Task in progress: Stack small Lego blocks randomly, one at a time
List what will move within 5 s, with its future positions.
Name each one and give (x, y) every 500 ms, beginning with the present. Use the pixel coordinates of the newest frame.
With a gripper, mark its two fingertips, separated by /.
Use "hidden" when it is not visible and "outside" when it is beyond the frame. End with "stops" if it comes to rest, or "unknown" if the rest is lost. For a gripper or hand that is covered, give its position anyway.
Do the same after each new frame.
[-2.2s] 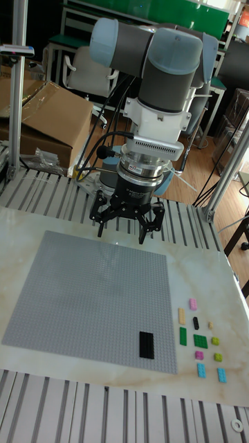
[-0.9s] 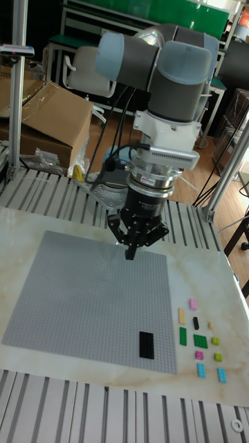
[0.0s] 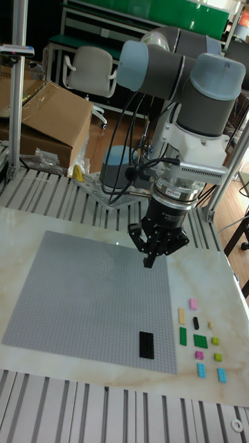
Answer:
black two-finger gripper: (146, 267)/(149, 267) (153, 271)/(161, 272) (161, 276)/(176, 278) (169, 282)/(187, 284) (178, 289)/(195, 291) (184, 295)/(200, 297) (186, 297)/(202, 299) (187, 294)/(203, 296) (188, 290)/(203, 293) (190, 291)/(204, 293) (191, 292)/(205, 294)

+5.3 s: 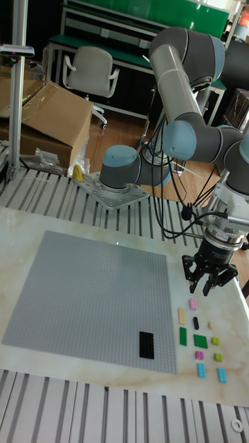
light pink Lego brick: (193, 304) (193, 304) (193, 304) (193, 304) (193, 305) (193, 305) (192, 304) (191, 302) (190, 301) (197, 297) (193, 296)
black two-finger gripper: (192, 293)/(205, 295) (191, 296)/(203, 298) (190, 300)/(202, 303) (189, 303)/(200, 306) (189, 304)/(200, 307) (189, 305)/(200, 308) (188, 304)/(199, 307) (187, 304)/(197, 306) (186, 303)/(195, 305) (193, 299)/(201, 301) (189, 299)/(198, 301)

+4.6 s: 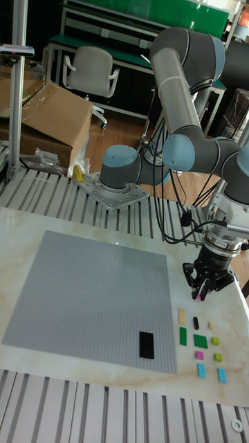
light pink Lego brick: (198, 296) (192, 296) (186, 297) (179, 298) (163, 302) (151, 303) (144, 304) (145, 308) (146, 313) (146, 314) (148, 317)
black two-finger gripper: (194, 299)/(202, 301) (188, 299)/(197, 301) (182, 299)/(191, 301) (175, 300)/(183, 302) (159, 305)/(167, 306) (146, 306)/(155, 308) (139, 307)/(148, 309) (140, 311)/(149, 313) (141, 316)/(150, 318) (141, 317)/(150, 319) (143, 320)/(152, 322)

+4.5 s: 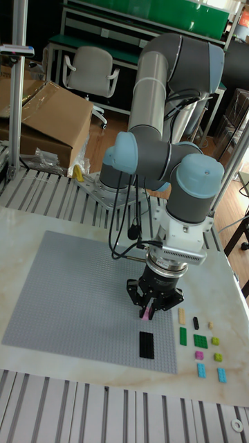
light pink Lego brick: (146, 314) (148, 317) (149, 320) (151, 322) stops
black two-finger gripper: (141, 317)/(150, 319) (143, 320)/(152, 322) (145, 323)/(154, 325) (146, 325)/(156, 327) stops

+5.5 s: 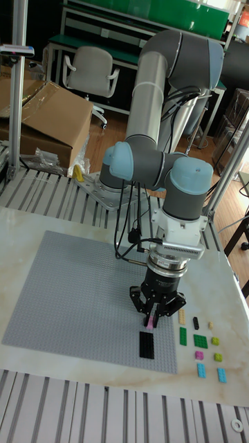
black two-finger gripper: (146, 326)/(155, 327) (146, 325)/(155, 326) (146, 325)/(155, 326) (146, 325)/(155, 326) (146, 325)/(156, 327) (146, 325)/(156, 327) (146, 325)/(155, 326) (146, 325)/(155, 326) (145, 324)/(155, 325) (144, 322)/(154, 323) (143, 320)/(153, 322)

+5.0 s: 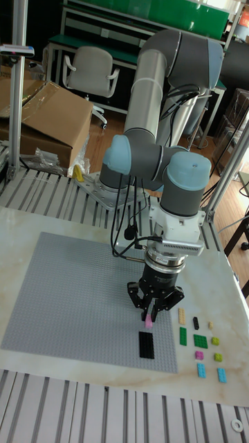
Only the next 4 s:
black two-finger gripper: (143, 320)/(153, 322) (145, 321)/(152, 322) (146, 321)/(151, 322) (147, 319)/(150, 320) (146, 315)/(150, 316) (145, 314)/(154, 315) (143, 314)/(162, 315) (142, 312)/(158, 313) (143, 308)/(146, 308)

